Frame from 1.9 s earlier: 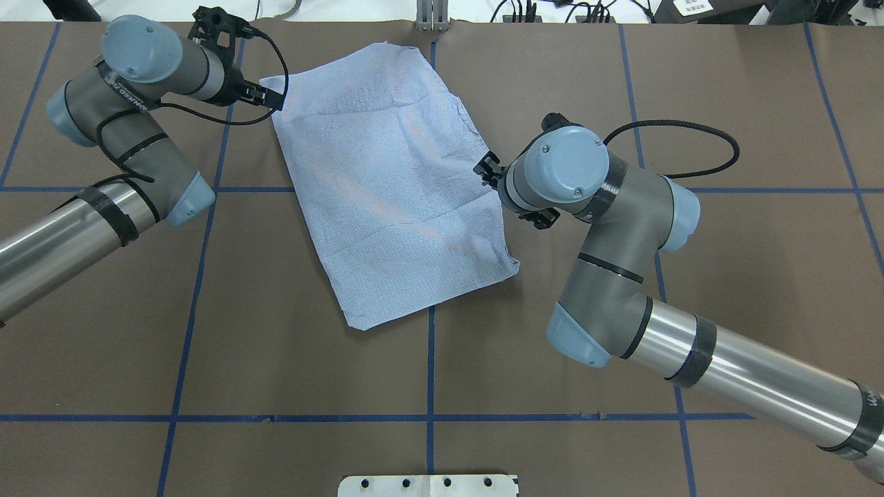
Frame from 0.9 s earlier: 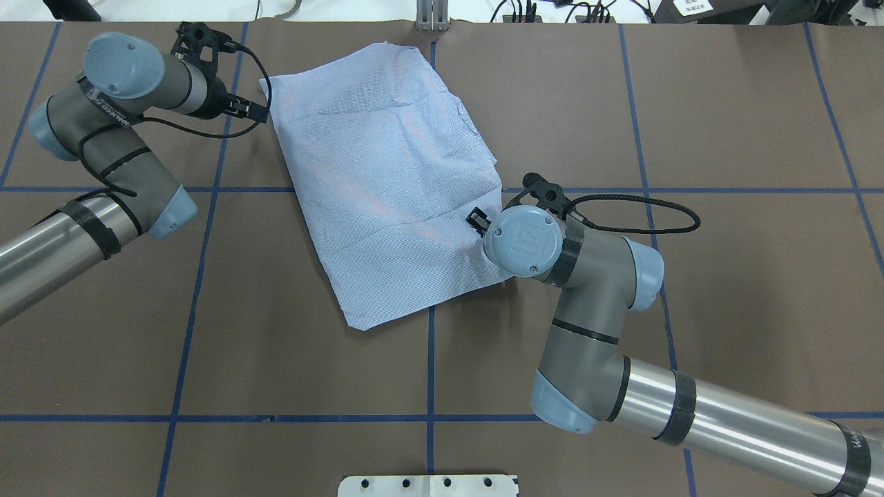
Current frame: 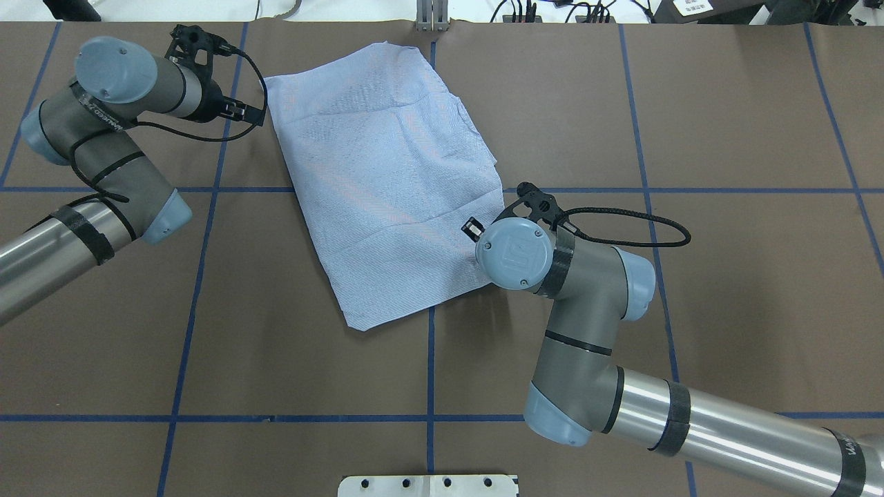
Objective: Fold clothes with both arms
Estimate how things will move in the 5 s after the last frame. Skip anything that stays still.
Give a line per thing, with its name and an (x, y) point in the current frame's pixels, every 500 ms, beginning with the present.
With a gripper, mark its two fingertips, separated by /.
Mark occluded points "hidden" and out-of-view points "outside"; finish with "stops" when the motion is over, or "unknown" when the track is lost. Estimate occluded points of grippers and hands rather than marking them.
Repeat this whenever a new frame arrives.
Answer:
light blue striped shirt: (391, 184) (389, 188) (388, 189) (388, 189) (388, 189) (388, 189) (388, 190) (399, 213) (423, 275) (430, 281) (430, 268)
robot's left gripper: (219, 106)/(261, 119) (227, 113)/(270, 124) (260, 226)/(302, 226) (303, 326)/(344, 315) (338, 339)/(369, 329) (344, 337)/(372, 327) (357, 329)/(362, 327) (366, 325)/(367, 325) (349, 356)/(350, 355) (354, 351)/(355, 350) (361, 260)/(361, 260)
robot's right gripper: (487, 244)/(500, 256) (490, 248)/(491, 249) (487, 249)/(488, 251) (486, 248)/(488, 249) (486, 247)/(487, 249) (486, 248)/(487, 249) (486, 249)/(487, 250) (485, 280)/(487, 282) (507, 360)/(508, 361) (533, 333)/(535, 335) (510, 265)/(512, 266)

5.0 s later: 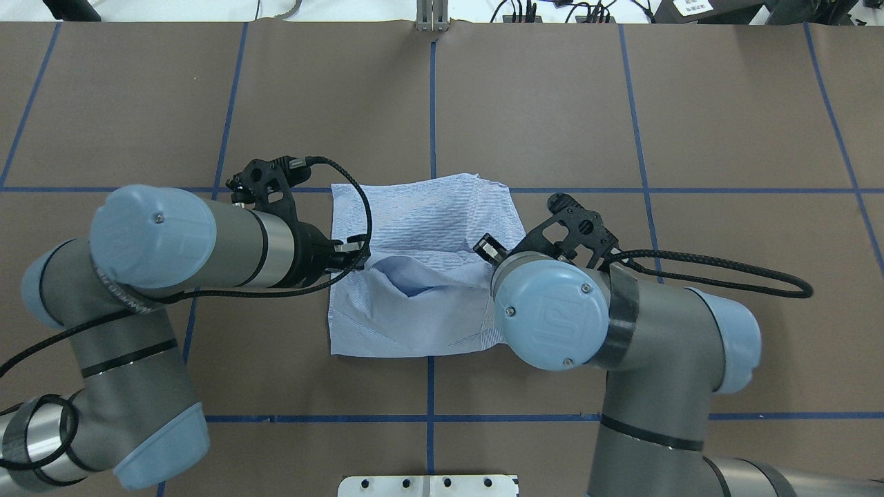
light blue striped shirt: (430, 268) (433, 259) (434, 247) (432, 237) stops
robot's left gripper: (361, 262)/(362, 262) (366, 214)/(367, 214) (367, 188)/(368, 188) (357, 182)/(358, 182) (334, 171)/(356, 172) (255, 145)/(300, 158) (144, 123)/(189, 149) (71, 116)/(116, 144) outside outside outside
robot's right gripper: (511, 266)/(512, 268) (503, 218)/(504, 219) (495, 184)/(496, 185) (488, 169)/(490, 171) (472, 149)/(511, 171) (534, 120)/(585, 139) (722, 141)/(783, 147) outside outside outside outside

